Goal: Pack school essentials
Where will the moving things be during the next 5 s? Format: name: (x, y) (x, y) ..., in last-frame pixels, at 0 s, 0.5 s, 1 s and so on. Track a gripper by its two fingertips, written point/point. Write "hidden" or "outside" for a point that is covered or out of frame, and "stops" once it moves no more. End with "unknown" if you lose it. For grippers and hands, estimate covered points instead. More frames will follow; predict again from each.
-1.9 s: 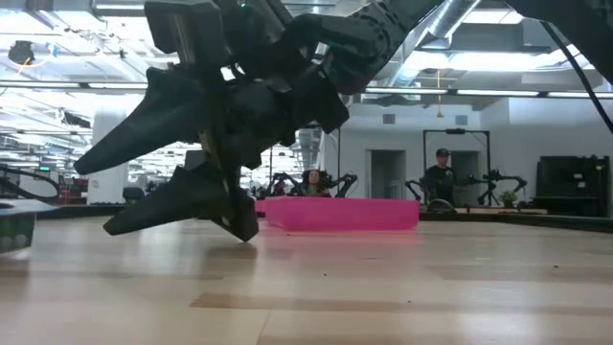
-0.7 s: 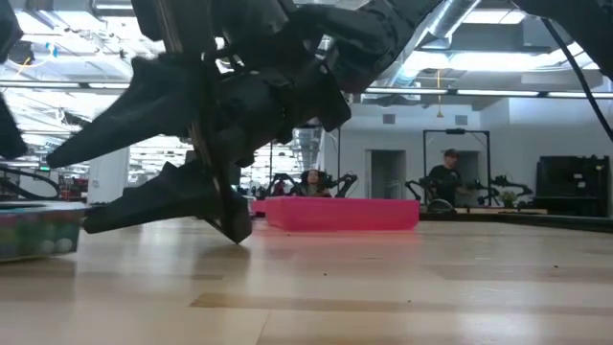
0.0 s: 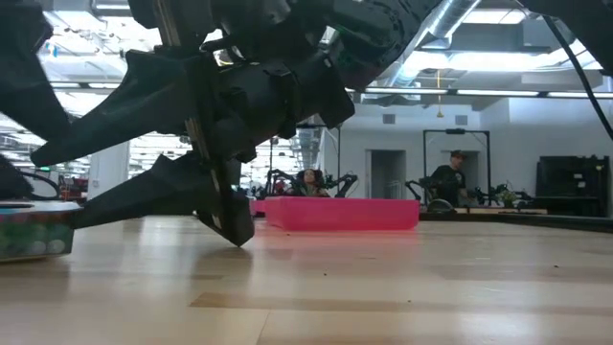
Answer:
yellow and green crayon box: (29, 231) (22, 221) (49, 224) (83, 231) (90, 232) stops
robot's left gripper: (29, 194)/(72, 149) (46, 191)/(86, 149) (43, 159)/(83, 113) (54, 72)/(82, 13) (25, 162)/(69, 109) (59, 192)/(100, 135) (93, 197)/(133, 143) (109, 194)/(148, 141) (110, 194)/(148, 143) (138, 189)/(175, 140) (144, 184)/(181, 134)
robot's right gripper: (28, 147)/(67, 210) (43, 176)/(52, 191) (105, 200)/(105, 201) (241, 155)/(241, 155) (306, 175)/(315, 201) (206, 146)/(241, 220) (178, 148)/(211, 223) (193, 187)/(204, 211) (191, 193)/(227, 254) (184, 193)/(209, 236) (200, 220)/(201, 222)

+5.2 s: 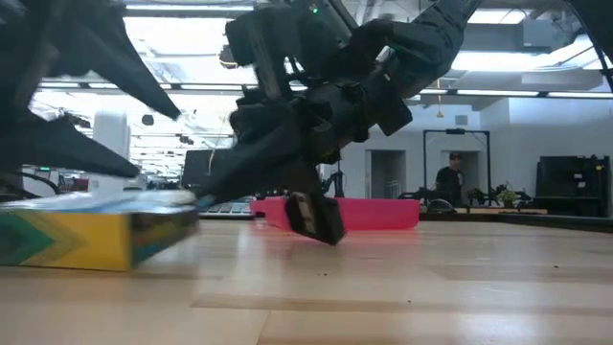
yellow and green crayon box: (90, 230) (234, 194) (302, 150) (344, 174) (333, 186) (336, 206) (337, 210) (337, 210) (336, 210) (331, 213) (331, 213)
robot's left gripper: (140, 175)/(176, 121) (125, 82)/(151, 13) (125, 81)/(150, 12) (130, 87)/(155, 22) (141, 94)/(169, 35) (141, 98)/(169, 39) (141, 99)/(169, 41) (134, 107)/(163, 50) (135, 111)/(165, 57) (128, 125)/(160, 74) outside
robot's right gripper: (211, 216)/(211, 217) (281, 149)/(281, 149) (314, 73)/(314, 73) (347, 128)/(347, 128) (349, 140)/(349, 140) (372, 190)/(373, 190) (375, 193)/(378, 200) (378, 192)/(381, 195) (385, 206)/(387, 208) (371, 193)/(372, 194) (390, 120)/(392, 124)

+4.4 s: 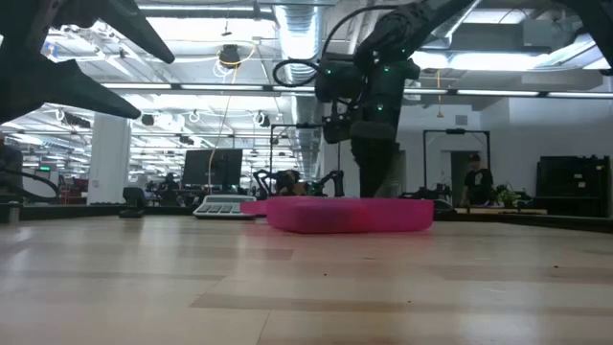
robot's left gripper: (141, 115)/(171, 64) outside outside outside outside outside outside outside outside outside outside
robot's right gripper: (367, 202)/(368, 203) (386, 132)/(388, 135) (411, 101)/(412, 106) (434, 86)/(435, 93) (440, 81)/(438, 87) (438, 80)/(437, 87) (439, 81)/(437, 87) (449, 82)/(447, 89) (443, 81)/(440, 88) (445, 81)/(443, 88) (469, 71)/(465, 80)

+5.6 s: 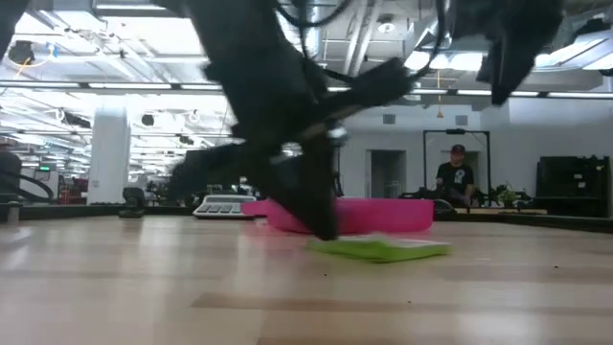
green sticky note pad: (379, 247) (399, 246) (406, 245) (404, 245) (401, 245) (390, 243) (393, 242) (386, 221) (394, 229) (404, 239) (405, 242)
robot's left gripper: (319, 265)/(319, 265) (352, 255)/(352, 255) (359, 247)/(359, 247) (358, 246)/(358, 246) (351, 212)/(351, 212) (377, 229)/(377, 229) (362, 254)/(362, 254) (386, 261)/(386, 261) (389, 261)/(389, 261) (373, 239)/(373, 239) (392, 181)/(392, 181)
robot's right gripper: (507, 81)/(499, 99) (478, 181)/(479, 205) (441, 225)/(446, 248) (452, 238)/(453, 246) (464, 240)/(464, 241) (455, 234)/(454, 243) (445, 230)/(447, 246) (432, 254)/(435, 268) (441, 260)/(441, 260) (445, 223)/(445, 223) (410, 223)/(409, 234)

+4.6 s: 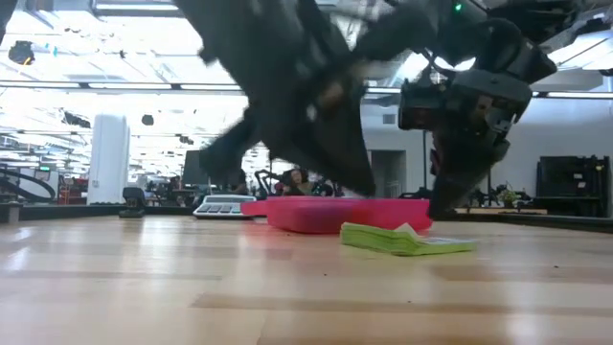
green sticky note pad: (406, 241) (405, 243) (408, 244) (419, 246) (425, 248) (428, 252) (465, 255) (468, 252) (492, 250) stops
robot's left gripper: (373, 196)/(373, 196) (401, 202)/(401, 202) (411, 251)/(411, 251) (407, 247)/(407, 247) (391, 197)/(391, 197) (386, 251)/(386, 251) (408, 279)/(408, 279) (411, 241)/(411, 241) (398, 212)/(398, 212) (405, 162)/(405, 162) (452, 218)/(452, 218)
robot's right gripper: (436, 212)/(436, 213) (405, 230)/(405, 242) (425, 262)/(418, 265) (444, 257)/(443, 258) (467, 214)/(465, 215) (484, 264)/(453, 272) (477, 267)/(461, 271) (467, 255)/(467, 255) (468, 218)/(468, 218) (503, 185)/(502, 186) (610, 246)/(590, 251)

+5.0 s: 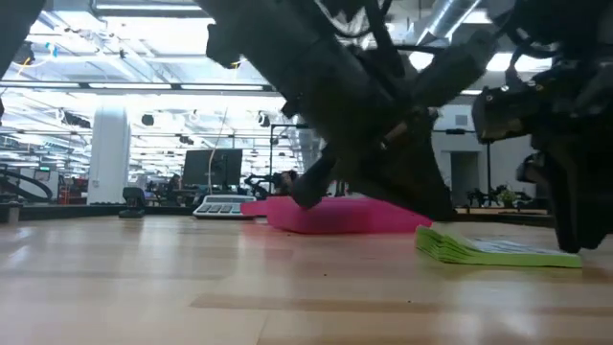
green sticky note pad: (496, 251) (485, 244) (473, 237) (465, 232) (470, 233) (479, 236) (507, 249) (519, 249) (494, 247) (476, 245) (475, 245)
robot's left gripper: (452, 218)/(452, 218) (425, 294)/(425, 294) (430, 294)/(430, 294) (434, 291)/(434, 291) (442, 290)/(442, 290) (451, 281)/(451, 281) (461, 259)/(461, 259) (452, 258)/(452, 258) (447, 255)/(447, 255) (442, 252)/(442, 252) (442, 256)/(442, 256)
robot's right gripper: (610, 246)/(590, 251) (598, 227)/(581, 246) (547, 249)/(548, 280) (472, 232)/(473, 262) (470, 232)/(450, 253) (478, 234)/(447, 249) (427, 188)/(404, 199) (525, 212)/(483, 227) (587, 227)/(525, 255) (564, 205)/(524, 225) (570, 168)/(524, 178)

